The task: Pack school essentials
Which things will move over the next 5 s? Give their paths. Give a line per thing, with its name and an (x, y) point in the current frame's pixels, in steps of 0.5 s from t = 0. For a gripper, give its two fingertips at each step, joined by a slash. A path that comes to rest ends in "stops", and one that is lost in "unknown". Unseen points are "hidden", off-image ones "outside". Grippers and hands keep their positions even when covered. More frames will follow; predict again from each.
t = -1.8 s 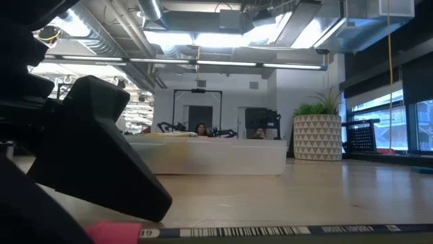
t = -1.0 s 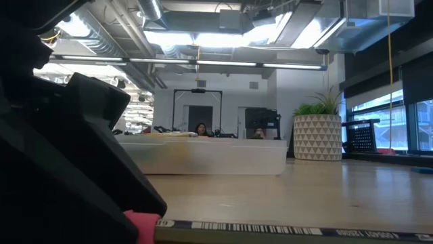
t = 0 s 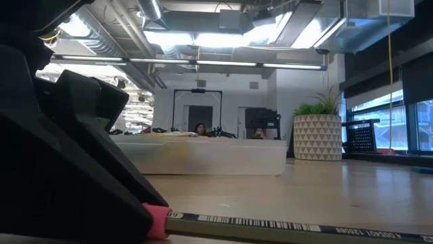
dark pencil with pink eraser cap: (302, 234) (298, 213) (283, 128) (258, 115) (234, 102) (222, 107) (213, 117) (208, 126) (206, 133) hidden hidden
robot's left gripper: (155, 232)/(151, 237) (147, 211)/(143, 215) (136, 96)/(132, 94) (134, 31)/(130, 27) (165, 71)/(164, 70) (169, 94)/(169, 95) (161, 97)/(161, 98) (153, 95)/(152, 96) (155, 105)/(155, 106) (153, 109)/(152, 111) (152, 106)/(150, 109)
robot's right gripper: outside outside outside outside outside/(237, 3) (238, 0)/(235, 7) outside/(234, 6) outside/(234, 6) outside/(234, 6) outside/(234, 6) outside/(236, 4)

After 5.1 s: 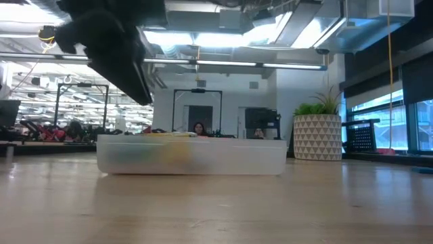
robot's left gripper: (149, 104)/(146, 106) (126, 62)/(121, 58) (123, 43)/(117, 36) (159, 31)/(156, 27) (198, 13)/(197, 8) (202, 21)/(202, 17) stops
robot's right gripper: outside (294, 37)/(293, 47) (355, 29)/(360, 31) (396, 48)/(406, 51) (396, 63)/(408, 66) (394, 62)/(407, 65) (411, 64)/(429, 66) outside (419, 76)/outside (425, 81)/outside (384, 100)/outside

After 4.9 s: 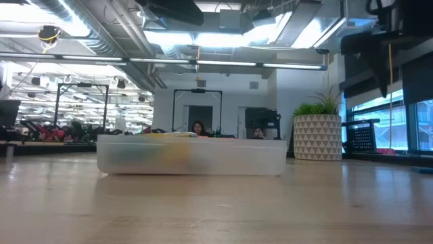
blue eraser: (424, 170) (424, 170) (424, 170) (424, 170) (424, 170) (424, 170) (422, 170) (415, 169) (413, 169) (409, 169) (372, 154)
robot's right gripper: (389, 97)/outside (384, 123)/outside (396, 164)/outside (397, 171)/outside (395, 173)/outside (397, 172)/outside (404, 172)/(428, 172) (404, 172)/(420, 172) (404, 172)/(419, 172) (403, 172)/(413, 171) (369, 159)/(375, 158)

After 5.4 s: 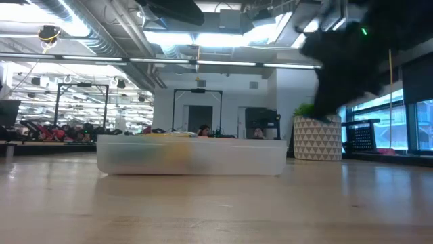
blue eraser: (317, 118) (289, 129) (260, 140) (242, 151) (240, 161) (239, 165) stops
robot's left gripper: (202, 22)/(202, 18) (198, 11)/(196, 5) (189, 6)/outside (189, 6)/outside (189, 6)/outside (192, 10)/(188, 6) (160, 22)/(160, 22) (131, 18)/(131, 18) (106, 18)/(106, 18) (98, 24)/(98, 24) (99, 41)/(99, 41)
robot's right gripper: (316, 121)/(321, 122) (259, 64)/(260, 69) (239, 117)/(239, 118) (239, 144)/(240, 144) (240, 145)/(241, 145) (240, 100)/(240, 105) (281, 46)/(281, 47) (315, 24)/(315, 24) (339, 7)/(339, 7) (361, 2)/(361, 2) (362, 17)/(362, 17)

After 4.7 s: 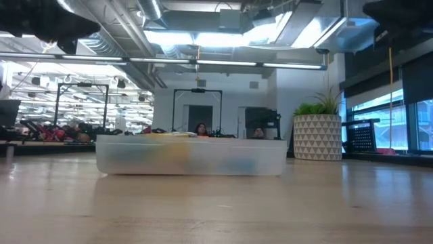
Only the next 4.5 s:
robot's left gripper: (98, 26)/(98, 26) (100, 49)/(100, 49) (103, 47)/(103, 47) stops
robot's right gripper: (365, 6)/(364, 6) (359, 36)/(359, 36) (361, 45)/(361, 45) stops

